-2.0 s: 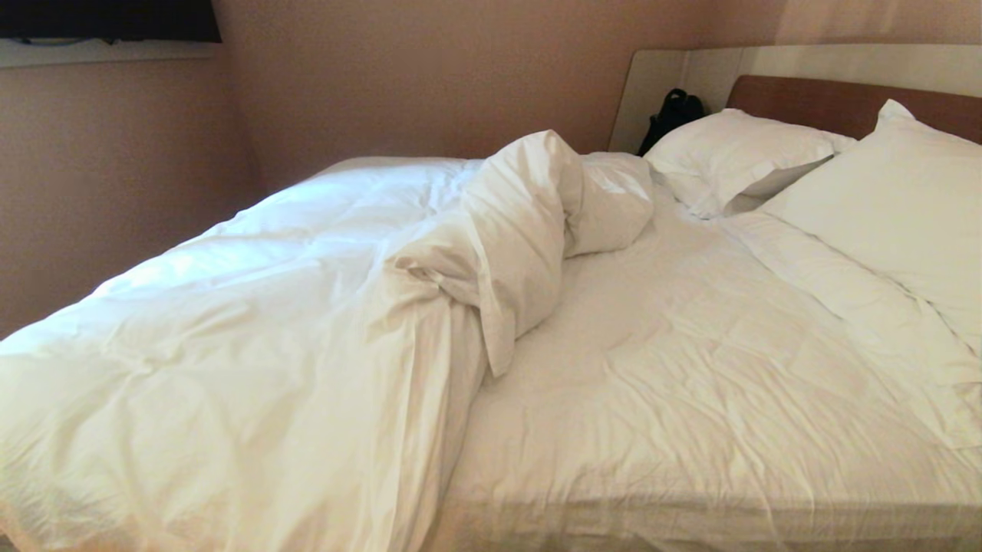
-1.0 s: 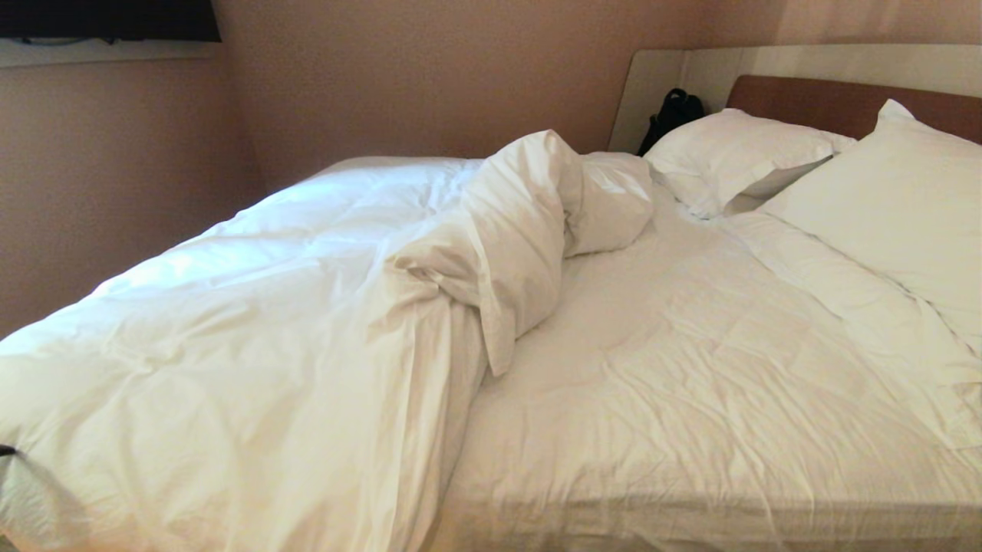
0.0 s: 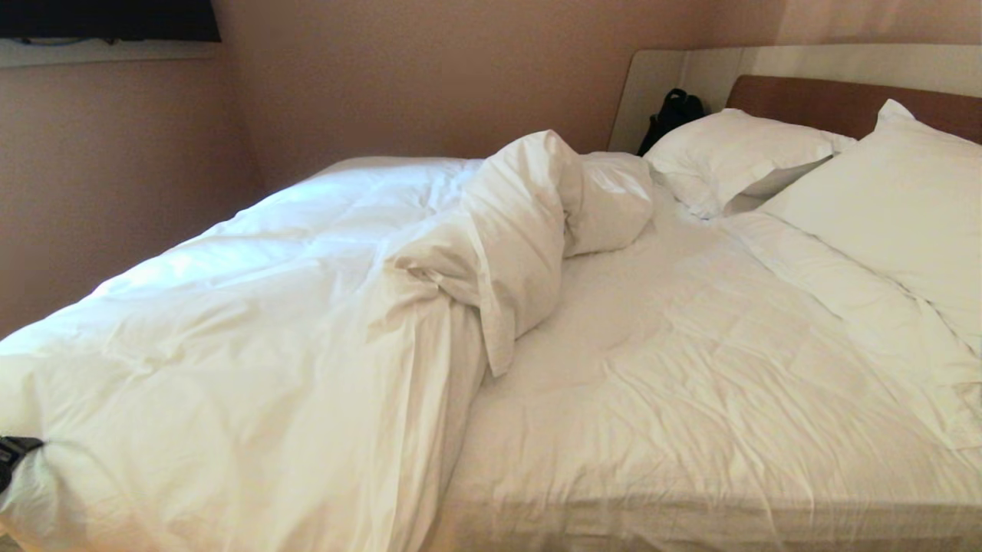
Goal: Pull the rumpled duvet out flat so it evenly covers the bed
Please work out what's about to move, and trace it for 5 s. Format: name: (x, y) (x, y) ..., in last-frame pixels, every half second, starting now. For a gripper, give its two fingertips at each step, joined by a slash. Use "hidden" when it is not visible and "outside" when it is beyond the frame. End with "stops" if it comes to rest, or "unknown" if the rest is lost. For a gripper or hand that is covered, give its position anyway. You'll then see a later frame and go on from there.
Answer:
robot's left gripper: outside/(40, 433) (15, 459)/(17, 457) outside outside outside outside outside outside outside outside outside

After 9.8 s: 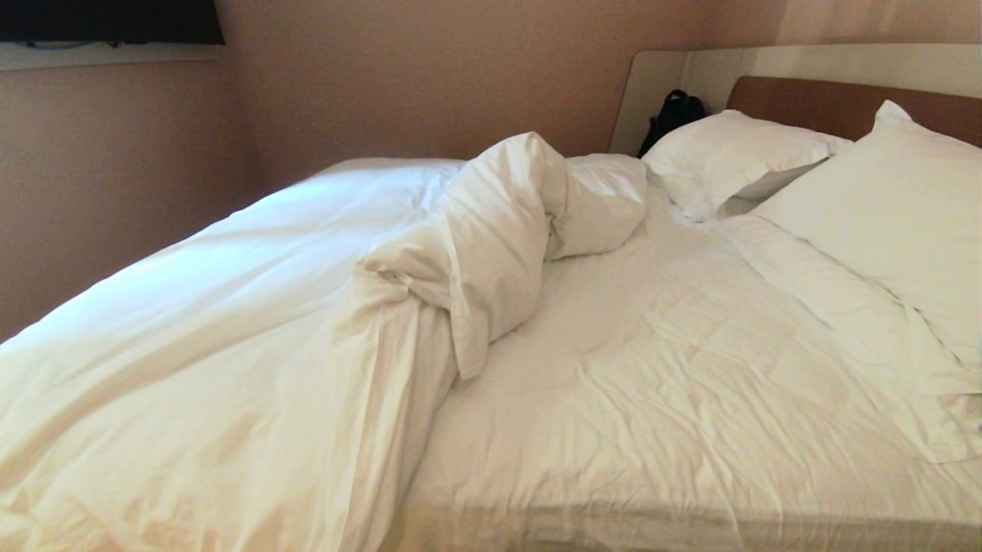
robot's right gripper: outside outside outside outside (841, 315)/(842, 315) (730, 251)/(730, 251) (648, 253)/(648, 253) (605, 264)/(605, 264) (584, 286)/(584, 286) (572, 287)/(572, 287) (550, 296)/(550, 296)

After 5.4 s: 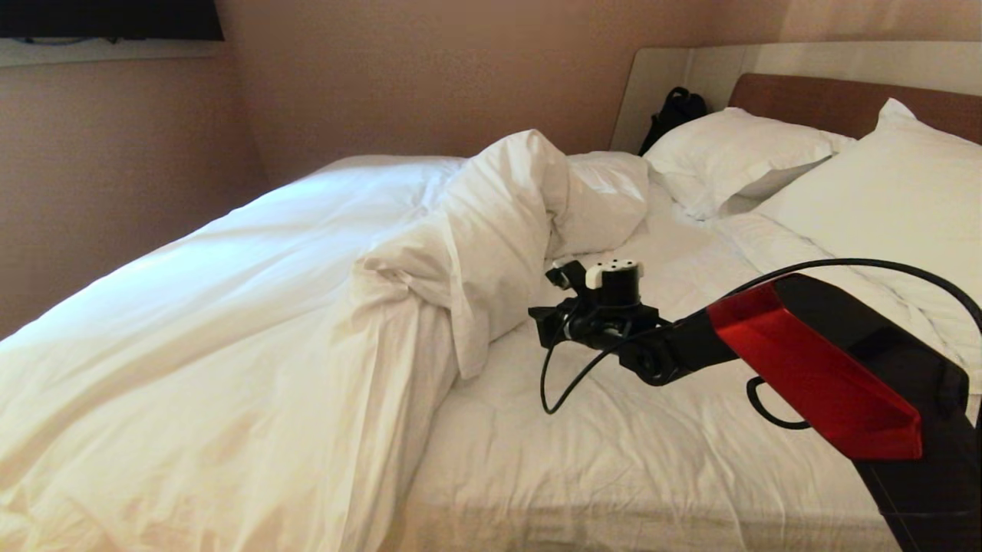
robot's right gripper: (529, 307)/(529, 307) (505, 315)/(505, 315) (500, 319)/(500, 319) (497, 320)/(499, 320) (482, 332)/(508, 314) (471, 343)/(507, 316) (468, 350)/(506, 319) (479, 340)/(496, 327) (488, 331)/(488, 331) (489, 326)/(489, 326) (460, 309)/(475, 297)

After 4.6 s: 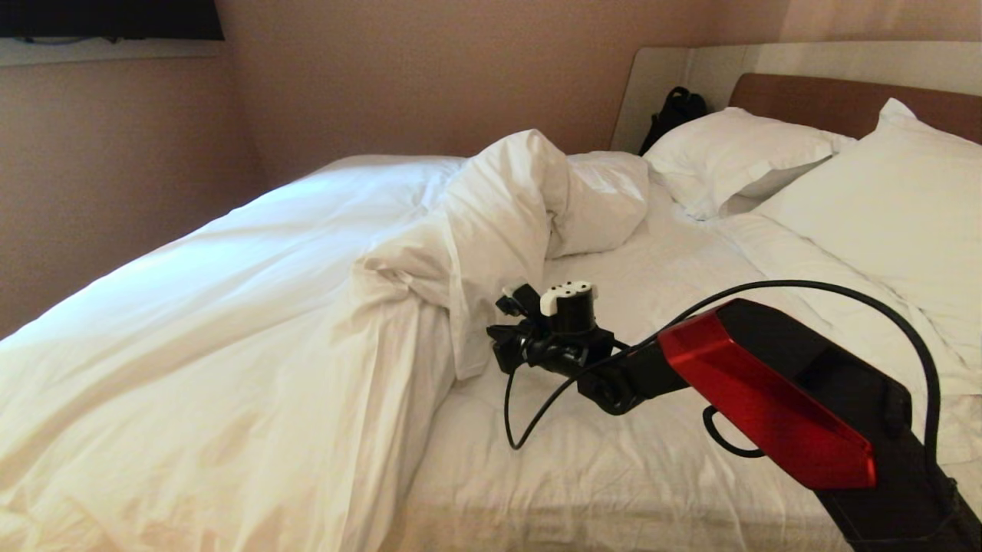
robot's right gripper: (488, 324)/(488, 324) (452, 306)/(474, 291) (434, 322)/(472, 294) (435, 338)/(478, 306) (447, 331)/(491, 299) (462, 317)/(507, 286) (476, 307)/(496, 293) (486, 298)/(486, 298) (494, 287)/(494, 287) (538, 255)/(538, 255) (584, 226)/(584, 226)

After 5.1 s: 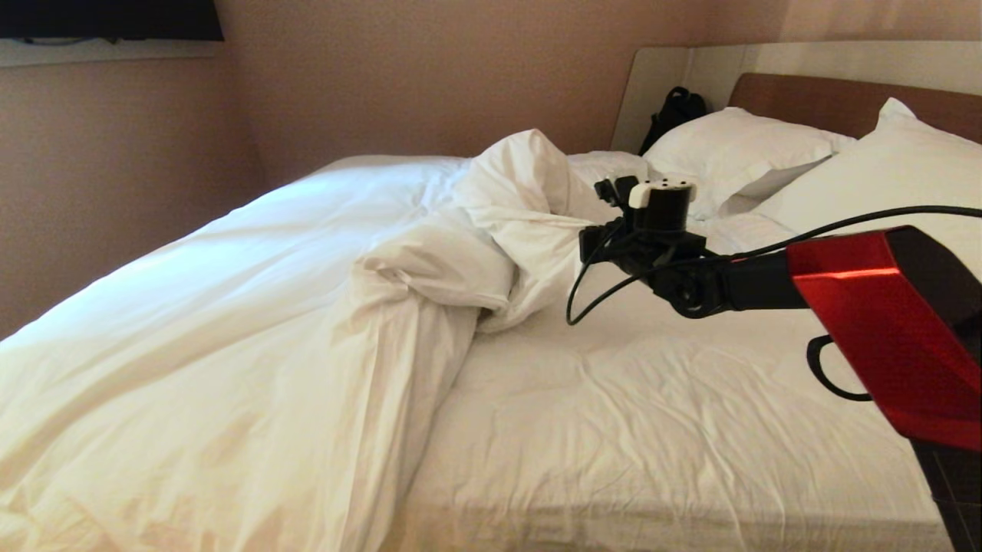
white duvet: (282, 345) (294, 341) (306, 337) (321, 331) (339, 324) (356, 322) (372, 319) (388, 321) (402, 332) (416, 343) (416, 351)
robot's right gripper: (592, 221)/(592, 221) (635, 195)/(635, 195) (696, 157)/(696, 157) (771, 114)/(771, 114) (899, 53)/(899, 53) outside outside outside outside outside outside

